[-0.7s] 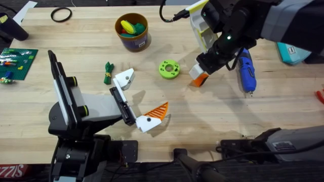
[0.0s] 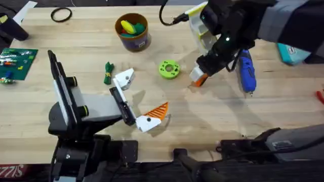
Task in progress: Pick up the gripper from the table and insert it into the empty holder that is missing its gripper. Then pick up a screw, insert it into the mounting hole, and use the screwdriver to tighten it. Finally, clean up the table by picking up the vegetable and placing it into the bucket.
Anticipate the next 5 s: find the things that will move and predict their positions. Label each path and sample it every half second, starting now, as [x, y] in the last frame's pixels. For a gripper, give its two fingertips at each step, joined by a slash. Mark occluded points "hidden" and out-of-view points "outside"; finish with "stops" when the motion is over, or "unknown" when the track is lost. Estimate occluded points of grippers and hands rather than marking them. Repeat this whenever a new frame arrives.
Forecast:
orange gripper finger: [200, 80] [196, 79] [187, 73] [168, 62] [159, 69] [151, 74] [144, 77] [143, 77] [142, 77] [140, 78] [137, 79]
robot's right gripper: [197, 78]/[206, 72] [202, 82]/[202, 82] [188, 71]/[188, 71] [172, 55]/[172, 55] [162, 68]/[162, 68] [155, 75]/[155, 75] [145, 76]/[145, 76] [145, 77]/[145, 77] [143, 75]/[143, 75] [137, 77]/[137, 77] [133, 79]/[133, 79]

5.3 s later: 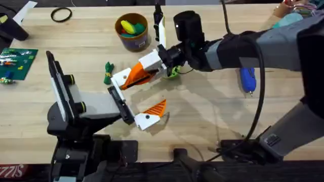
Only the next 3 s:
robot's left gripper: [151, 76]/[166, 101] [155, 80]/[169, 107] stops
robot's right gripper: [130, 77]/[133, 80] [125, 75]/[134, 85] [138, 65]/[144, 76] [143, 77]/[146, 81] [144, 78]/[144, 78] [143, 74]/[143, 74] [140, 72]/[142, 74]

